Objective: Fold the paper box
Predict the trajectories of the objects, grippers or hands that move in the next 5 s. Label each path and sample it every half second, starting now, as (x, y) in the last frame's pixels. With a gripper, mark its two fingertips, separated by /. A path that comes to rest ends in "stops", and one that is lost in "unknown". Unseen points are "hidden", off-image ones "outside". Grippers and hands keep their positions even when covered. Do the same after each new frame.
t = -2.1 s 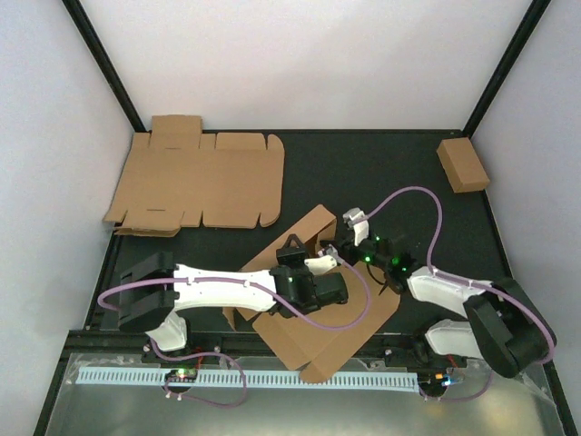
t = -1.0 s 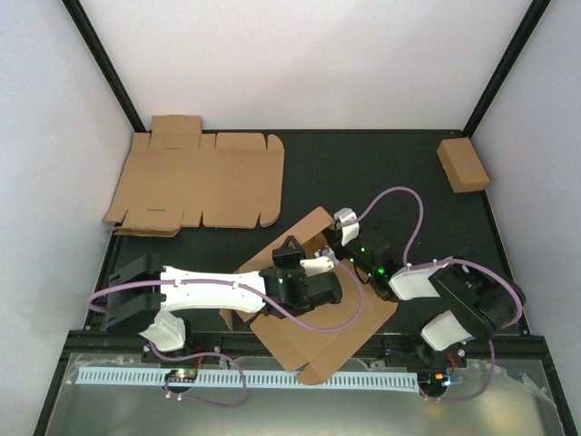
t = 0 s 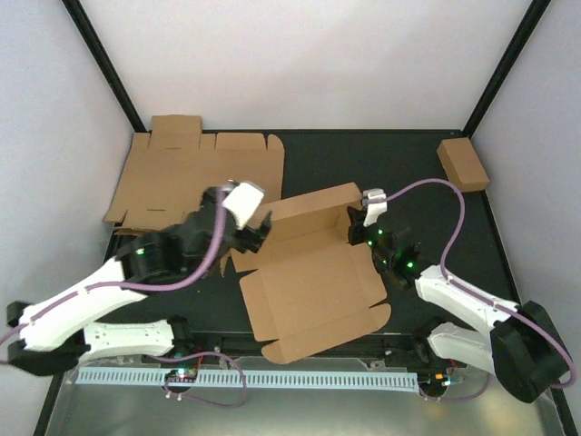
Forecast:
robot's left gripper: (233, 189)/(271, 214) (213, 195)/(250, 214) (231, 215)/(243, 220) (241, 225)/(242, 225) stops
robot's right gripper: (349, 209)/(350, 208) (361, 203)/(361, 203) (360, 208)/(360, 207) (352, 216)/(354, 216) (345, 218)/(351, 218) (346, 216)/(347, 216) (346, 220)/(355, 219) (344, 222)/(354, 221) (346, 222)/(358, 221) (350, 225)/(363, 223) (347, 227)/(356, 226)

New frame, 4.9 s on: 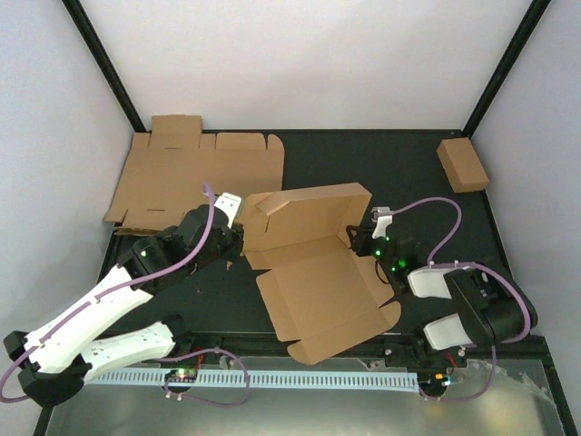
brown cardboard box with lid: (318, 271) (318, 271) (316, 269) (312, 260) (313, 228) (314, 210) (300, 194) (297, 211) (295, 221) stops
robot's left gripper: (239, 226)/(240, 226) (239, 227)/(240, 227) (239, 227)/(239, 227) (228, 216)/(258, 226) (238, 224)/(267, 229) (266, 248)/(273, 248) (256, 213)/(257, 213) (254, 220)/(255, 220) (251, 228)/(253, 229) (248, 229)/(258, 235) (240, 216)/(269, 231)
robot's right gripper: (347, 228)/(357, 227) (345, 218)/(353, 217) (349, 208)/(349, 208) (354, 207)/(354, 207) (364, 193)/(365, 194) (370, 182)/(371, 183) (361, 193)/(379, 199) (357, 218)/(379, 213) (353, 213)/(375, 203) (363, 195)/(385, 191) (360, 190)/(380, 187)

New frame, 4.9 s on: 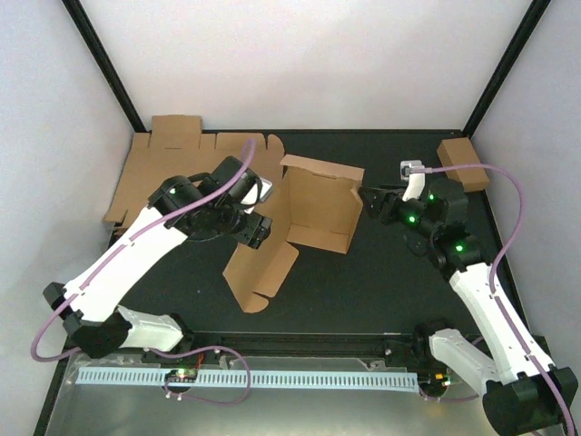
robot's left gripper: (242, 220)/(269, 234) (227, 182)/(262, 198) (229, 166)/(259, 171) (249, 171)/(272, 171) (267, 179)/(282, 176) (273, 188)/(286, 185) (273, 189)/(286, 186) (271, 187)/(285, 184) (269, 184)/(284, 182) (251, 176)/(270, 178) (248, 200)/(269, 211)
robot's right gripper: (360, 190)/(381, 187) (358, 190)/(378, 187) (357, 192)/(377, 189) (354, 197)/(373, 193) (353, 197)/(372, 193) (352, 197)/(371, 193) (356, 198)/(376, 192) (372, 190)/(395, 183) (346, 152)/(365, 143) (316, 166)/(328, 154) (309, 192)/(320, 175)

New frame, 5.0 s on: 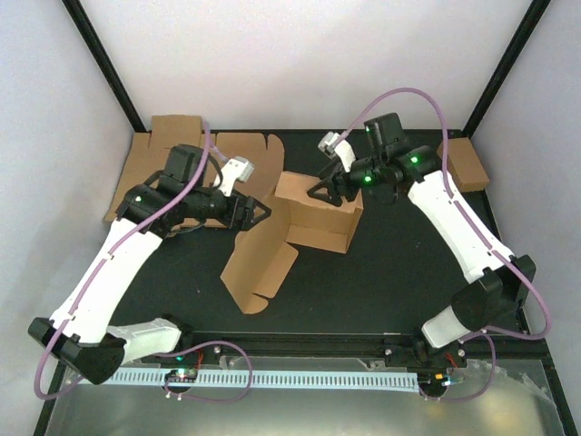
robot's left gripper: (248, 201)/(269, 212) (246, 203)/(264, 211) (251, 205)/(260, 210) (256, 207)/(262, 210) (262, 208)/(265, 210) (263, 209)/(266, 210) (264, 208)/(266, 209) (264, 209)/(266, 210) (264, 209)/(266, 210) (266, 209)/(268, 210) (269, 208)/(271, 210)
robot's right gripper: (309, 194)/(320, 177) (312, 208)/(326, 184) (312, 222)/(325, 194) (318, 217)/(331, 189) (319, 206)/(329, 184) (317, 209)/(326, 186) (311, 206)/(322, 173) (315, 203)/(322, 170) (315, 213)/(320, 184) (323, 210)/(329, 186) (326, 211)/(335, 180)

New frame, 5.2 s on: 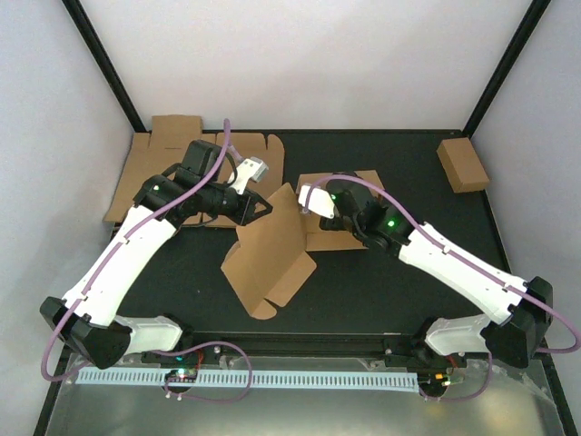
brown cardboard box with lid: (300, 236) (300, 234) (301, 230) (304, 217) (313, 190) (324, 178) (323, 194) (320, 211) (318, 225) (315, 232) (312, 234)
robot's left gripper: (269, 208)/(271, 209) (272, 208)/(274, 209) (272, 203)/(274, 205) (271, 189)/(284, 198) (206, 147)/(235, 176) (208, 194)/(242, 210) (234, 215)/(261, 230) (253, 196)/(278, 210) (257, 196)/(263, 196) (255, 202)/(256, 202) (254, 202)/(255, 202)
robot's right gripper: (326, 208)/(335, 177) (326, 205)/(331, 180) (326, 185)/(330, 174) (333, 178)/(334, 176) (367, 152)/(368, 151) (365, 183)/(366, 183) (359, 224)/(360, 224) (363, 243)/(363, 243) (360, 252)/(361, 252) (351, 260)/(364, 258) (355, 265)/(360, 263)

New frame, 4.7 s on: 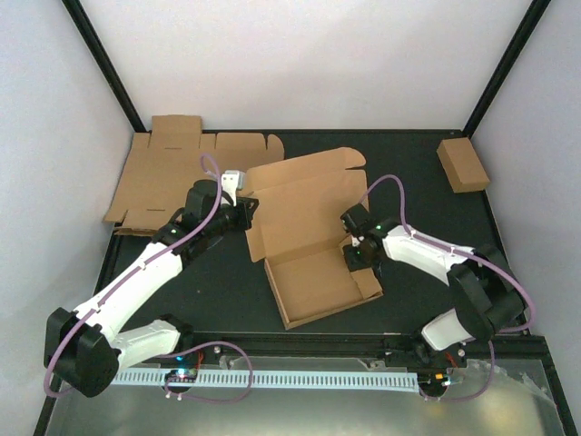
brown cardboard box with lid: (313, 235) (311, 233) (309, 230) (308, 227) (308, 230) (310, 233) (310, 236) (309, 237) (306, 237) (302, 242) (296, 241)
robot's left gripper: (256, 202)/(256, 202) (252, 201)/(253, 201) (249, 198)/(250, 198) (251, 196)/(252, 196) (256, 198)/(256, 198) (257, 203)/(257, 203) (255, 209)/(256, 209) (254, 208)/(254, 208) (250, 210)/(251, 211) (243, 225)/(245, 226) (226, 225)/(253, 232)
robot's right gripper: (350, 263)/(363, 260) (358, 260)/(359, 260) (352, 269)/(365, 265) (356, 271)/(361, 269) (344, 264)/(365, 259) (340, 255)/(363, 250) (343, 254)/(359, 251) (352, 257)/(354, 257) (345, 255)/(366, 252) (355, 248)/(387, 252) (366, 267)/(396, 278)

